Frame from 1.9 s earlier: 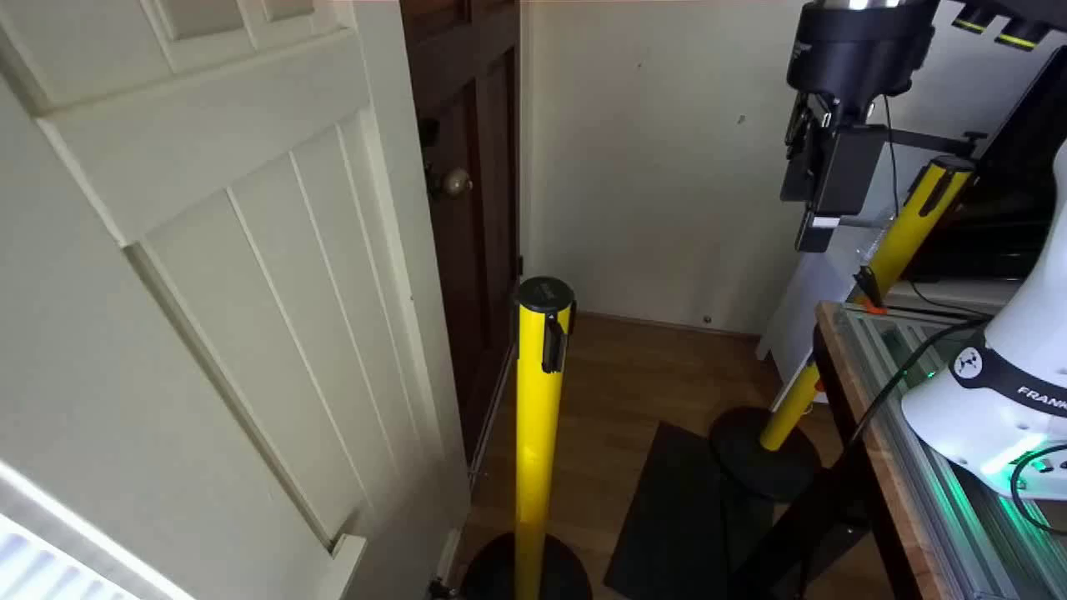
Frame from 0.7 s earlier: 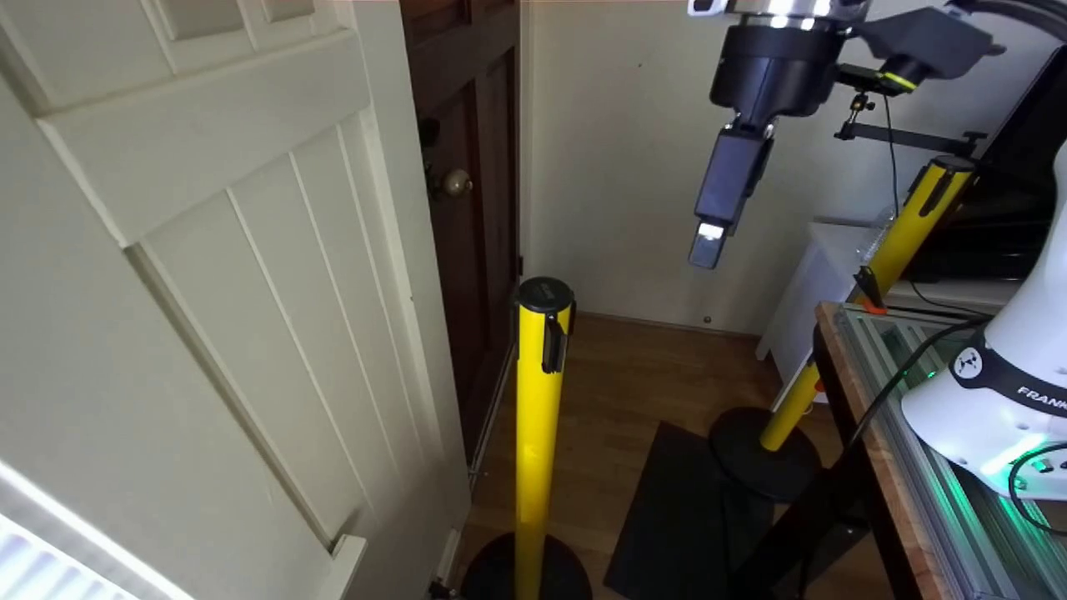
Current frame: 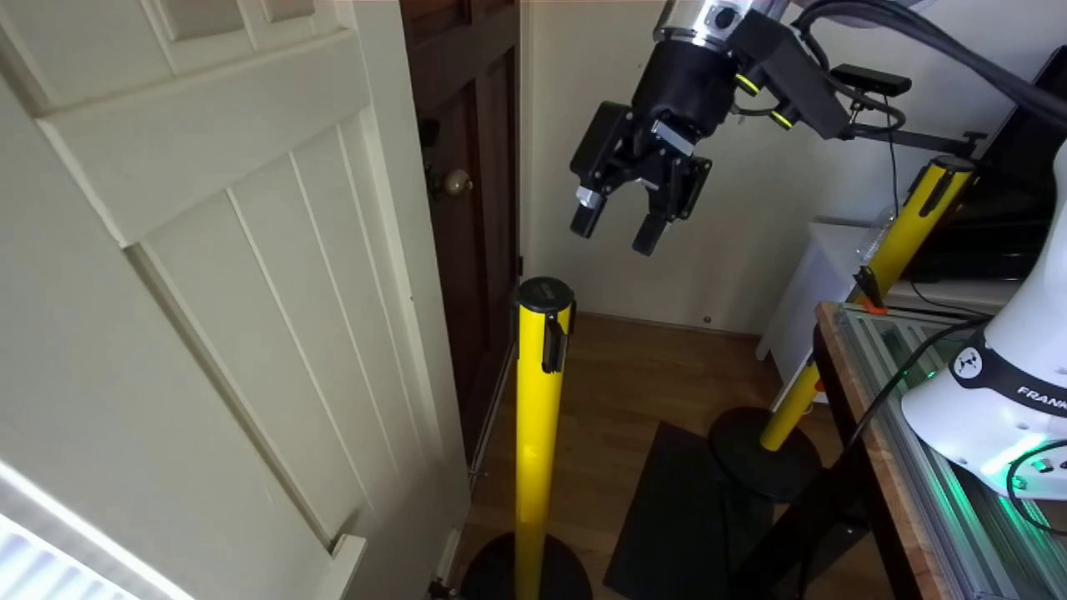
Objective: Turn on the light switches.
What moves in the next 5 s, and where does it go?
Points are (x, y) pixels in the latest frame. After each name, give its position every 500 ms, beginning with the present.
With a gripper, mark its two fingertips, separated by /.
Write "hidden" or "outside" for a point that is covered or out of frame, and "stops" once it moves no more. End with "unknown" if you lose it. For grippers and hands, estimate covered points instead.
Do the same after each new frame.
gripper: (639, 253)/(583, 237) (586, 216)/(522, 162) (536, 174)/(475, 95) (528, 166)/(468, 84) (430, 91)/(394, 27) (341, 11)/(338, 4) outside outside outside outside outside

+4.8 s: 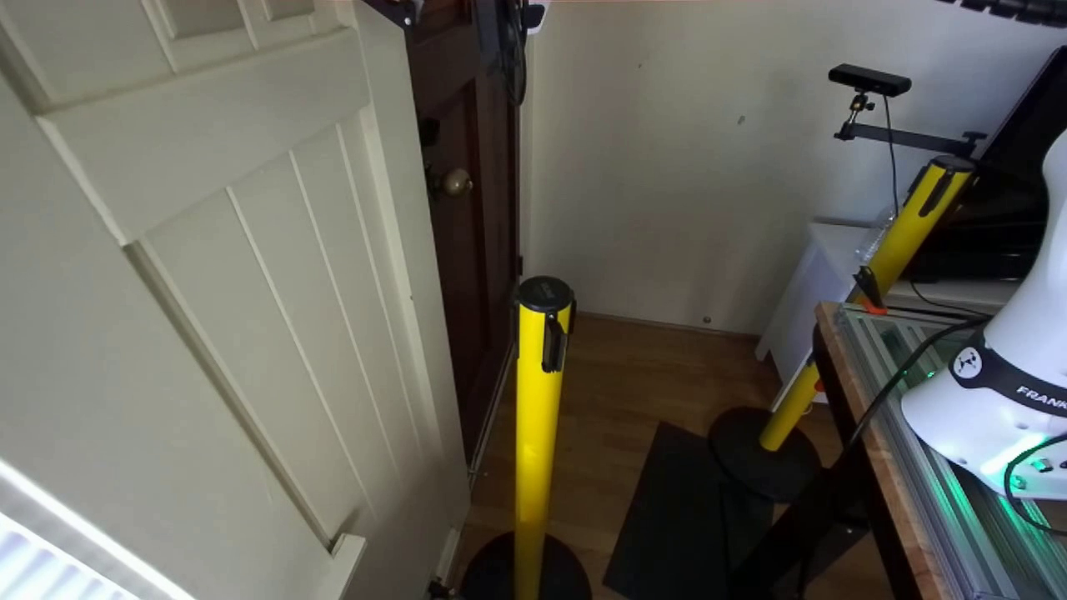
gripper: outside outside outside outside outside outside outside (270, 46)/(270, 45) (225, 37)/(224, 35) outside outside

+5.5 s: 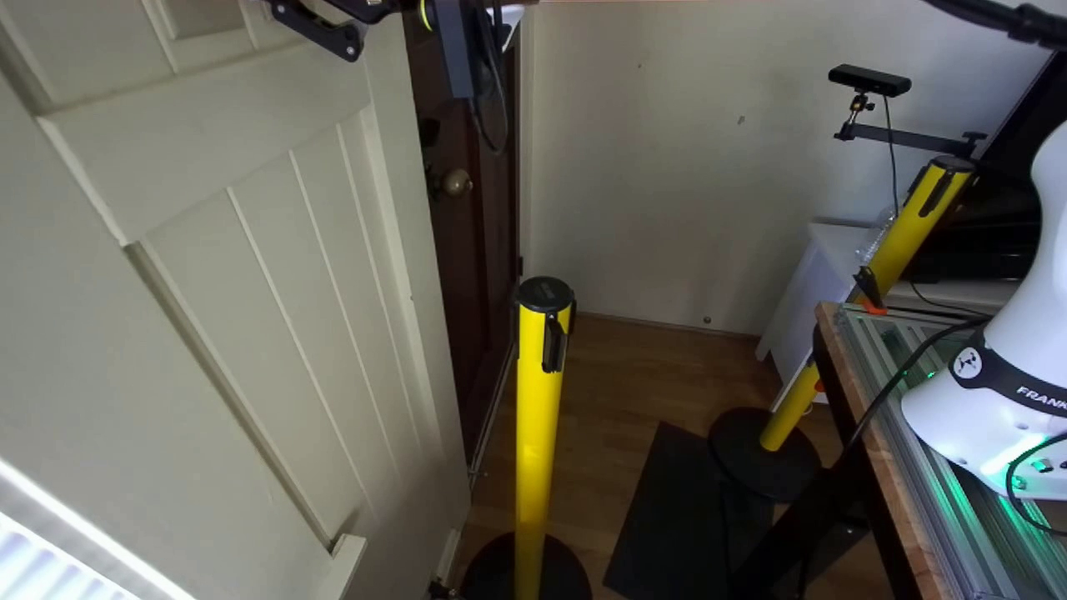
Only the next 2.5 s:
gripper: outside outside (265, 45)/(264, 44) (500, 137)/(470, 105) (742, 145)/(679, 120) (803, 11)/outside

